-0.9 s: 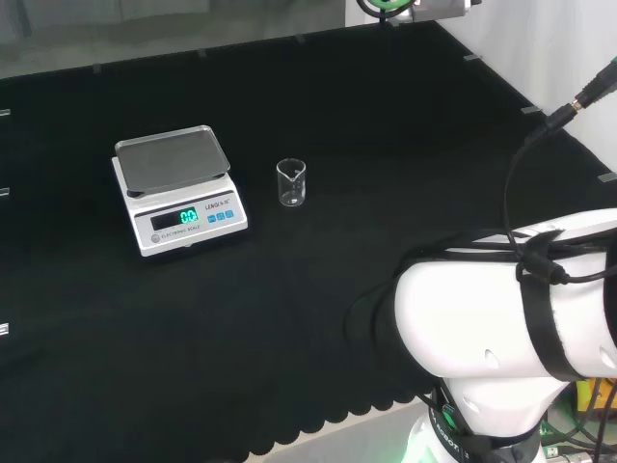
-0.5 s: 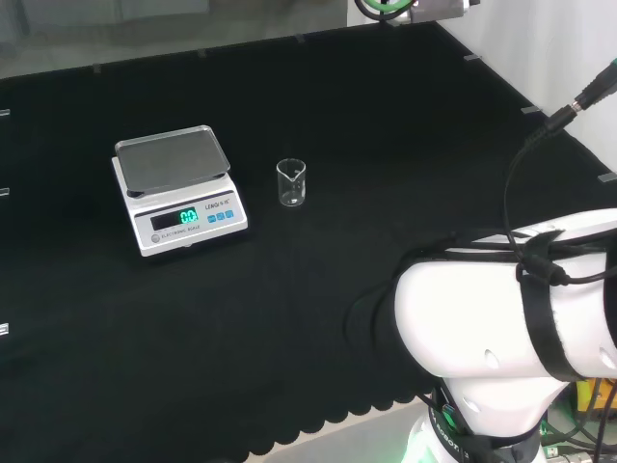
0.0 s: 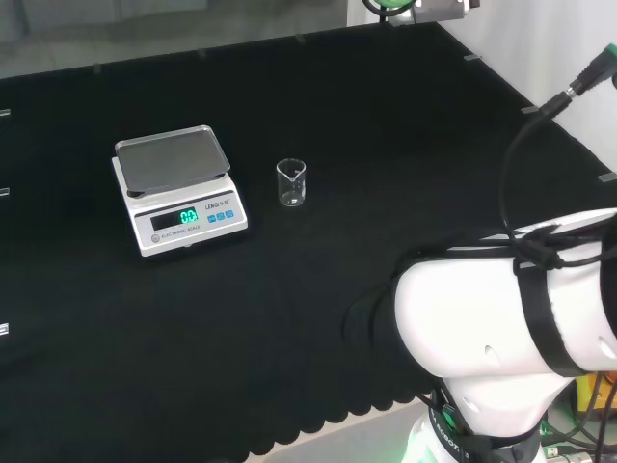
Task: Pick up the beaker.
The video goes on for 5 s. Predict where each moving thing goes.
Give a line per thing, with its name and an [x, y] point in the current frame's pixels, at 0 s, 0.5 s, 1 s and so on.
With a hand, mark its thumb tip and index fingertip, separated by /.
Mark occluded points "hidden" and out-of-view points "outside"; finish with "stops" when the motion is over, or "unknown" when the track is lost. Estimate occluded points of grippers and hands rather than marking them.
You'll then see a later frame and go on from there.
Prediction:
white robot hand: outside outside [277, 11]/[307, 0] [264, 40]/[297, 4] [255, 71]/[285, 35] [255, 86]/[283, 52] [257, 115]/[281, 85] [257, 131]/[281, 102] [256, 145]/[280, 117] [256, 158]/[280, 128] [256, 172]/[280, 139]

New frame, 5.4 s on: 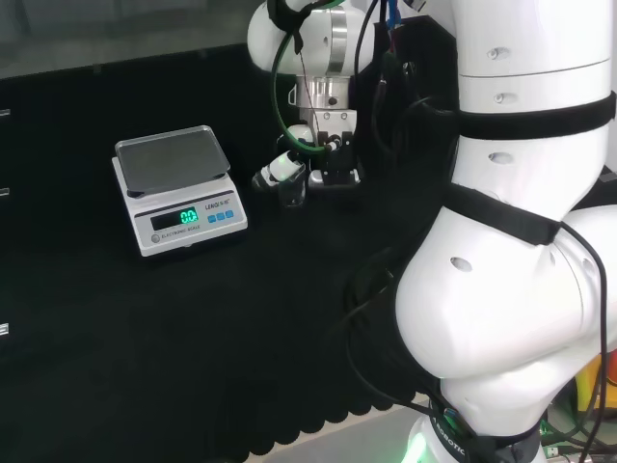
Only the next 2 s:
white robot hand: [256, 183]/[280, 148] [268, 191]/[282, 158] [277, 197]/[283, 166] [274, 195]/[283, 165] [273, 181]/[281, 151]

